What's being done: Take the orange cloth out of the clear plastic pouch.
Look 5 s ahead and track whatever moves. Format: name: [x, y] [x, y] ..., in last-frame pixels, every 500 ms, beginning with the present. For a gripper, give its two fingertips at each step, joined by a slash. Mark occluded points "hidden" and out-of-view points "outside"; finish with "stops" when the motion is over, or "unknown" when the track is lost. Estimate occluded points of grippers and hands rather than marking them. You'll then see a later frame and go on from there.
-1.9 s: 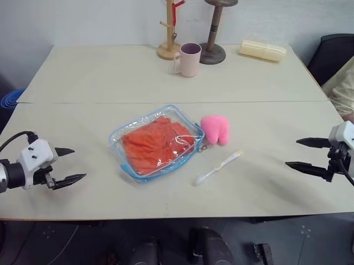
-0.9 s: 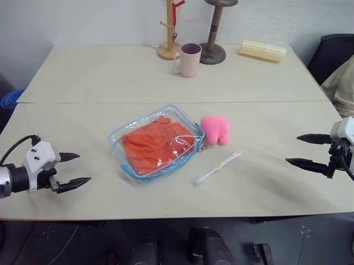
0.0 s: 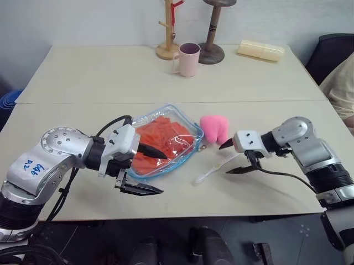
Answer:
clear plastic pouch with blue trim: [157, 143] [157, 143] [164, 142] [155, 143] [152, 143] [156, 143] [156, 142] [170, 141] [180, 143] [183, 144] [183, 144]
orange cloth: [157, 145] [157, 145] [164, 143] [155, 145] [152, 145] [156, 144] [156, 144] [169, 142] [179, 144] [182, 145] [182, 145]
pink plush keychain: [213, 129] [213, 129] [222, 131] [212, 128] [209, 128] [214, 128] [212, 127] [224, 129] [238, 141] [241, 142] [242, 144]
white and yellow toothbrush: [218, 168] [218, 167] [280, 160] [312, 172] [311, 169] [314, 173] [312, 172] hidden [319, 177] hidden [319, 177]
left gripper: [168, 158]/[164, 192] [169, 153]/[168, 187] [177, 145]/[175, 180] [181, 141]/[180, 176] [161, 140]/[164, 172] [142, 136]/[147, 168] [141, 133]/[147, 166] [146, 133]/[152, 166] [161, 140]/[163, 173] [165, 145]/[166, 179] [165, 149]/[165, 183]
right gripper: [219, 149]/[225, 173] [217, 162]/[220, 168] [284, 159]/[283, 164] [314, 160]/[306, 169] [285, 122]/[274, 143] [208, 135]/[213, 153] [193, 143]/[196, 148] [207, 146]/[207, 148] [212, 162]/[212, 164] [215, 159]/[210, 174] [265, 122]/[252, 131]

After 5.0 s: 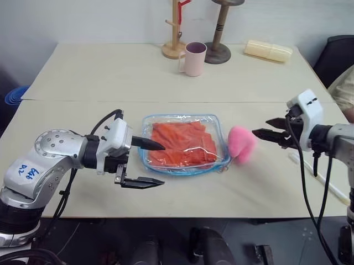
clear plastic pouch with blue trim: [183, 144] [180, 144] [181, 144] [183, 144] [183, 144] [183, 144] [185, 142] [188, 141] [187, 141] [189, 141] [191, 140]
orange cloth: [182, 145] [179, 145] [180, 145] [181, 145] [181, 145] [181, 145] [183, 143] [185, 142] [184, 141] [186, 141] [189, 140]
pink plush keychain: [242, 144] [233, 145] [240, 155] [195, 189] [197, 189] [197, 190] [172, 185] [113, 176] [112, 167] [114, 166] [116, 167]
left gripper: [165, 149]/[165, 183] [168, 146]/[167, 181] [171, 139]/[171, 173] [178, 146]/[176, 179] [195, 167]/[189, 198] [196, 174]/[193, 195] [166, 177]/[166, 188] [104, 173]/[107, 178] [102, 161]/[110, 173] [141, 144]/[141, 170] [165, 153]/[165, 165]
right gripper: [265, 122]/[252, 131] [237, 140]/[239, 144] [249, 144]/[245, 149] [190, 174]/[190, 184] [210, 140]/[209, 171] [219, 142]/[223, 165] [223, 152]/[226, 161] [226, 156]/[228, 159] [228, 154]/[232, 171] [238, 155]/[236, 184] [240, 157]/[233, 187]

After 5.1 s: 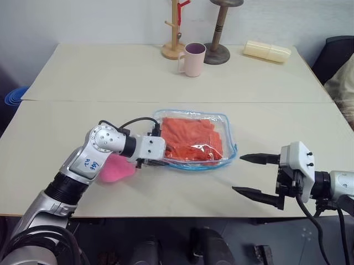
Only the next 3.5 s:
clear plastic pouch with blue trim: [191, 140] [194, 138] [195, 136] [197, 136] [196, 135] [199, 131] [194, 137] [190, 144]
orange cloth: [189, 140] [192, 139] [194, 137] [195, 137] [194, 136] [199, 136] [225, 140] [256, 141]
pink plush keychain: [117, 167] [120, 167] [131, 166] [134, 167] [138, 168] [157, 165] [156, 170] [153, 176]
left gripper: [169, 156]/[169, 163] [176, 148]/[176, 151] [181, 145]/[183, 147] [186, 145]/[187, 147] [191, 143]/[191, 146] [194, 124]/[194, 126] [182, 142]/[182, 145] [170, 158]/[170, 163]
right gripper: [240, 158]/[232, 187] [235, 160]/[228, 182] [204, 153]/[204, 155] [213, 145]/[201, 162] [195, 132]/[191, 152] [200, 144]/[201, 148] [227, 145]/[229, 148] [258, 145]/[259, 148]

